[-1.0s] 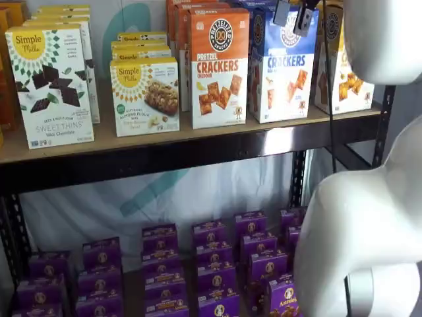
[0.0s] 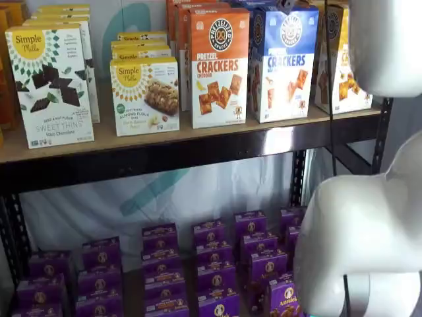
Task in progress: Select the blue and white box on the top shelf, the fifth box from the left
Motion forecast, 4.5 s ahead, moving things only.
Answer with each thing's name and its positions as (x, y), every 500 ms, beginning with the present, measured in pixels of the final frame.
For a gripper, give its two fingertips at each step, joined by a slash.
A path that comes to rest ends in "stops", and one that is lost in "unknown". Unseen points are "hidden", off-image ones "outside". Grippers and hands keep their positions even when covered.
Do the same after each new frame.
blue and white cracker box: (284, 64) (284, 64) (284, 64) (284, 64) (285, 65) (286, 65) (287, 65) (287, 65) (292, 65) (299, 64)
robot gripper: (270, 2)/(286, 13) (269, 4)/(282, 17) (272, 16)/(286, 29) (275, 23)/(288, 35) (277, 27)/(289, 37) (279, 30)/(289, 38) (281, 34)/(289, 39) (282, 35)/(289, 39) (286, 33)/(293, 36) (293, 30)/(299, 34)

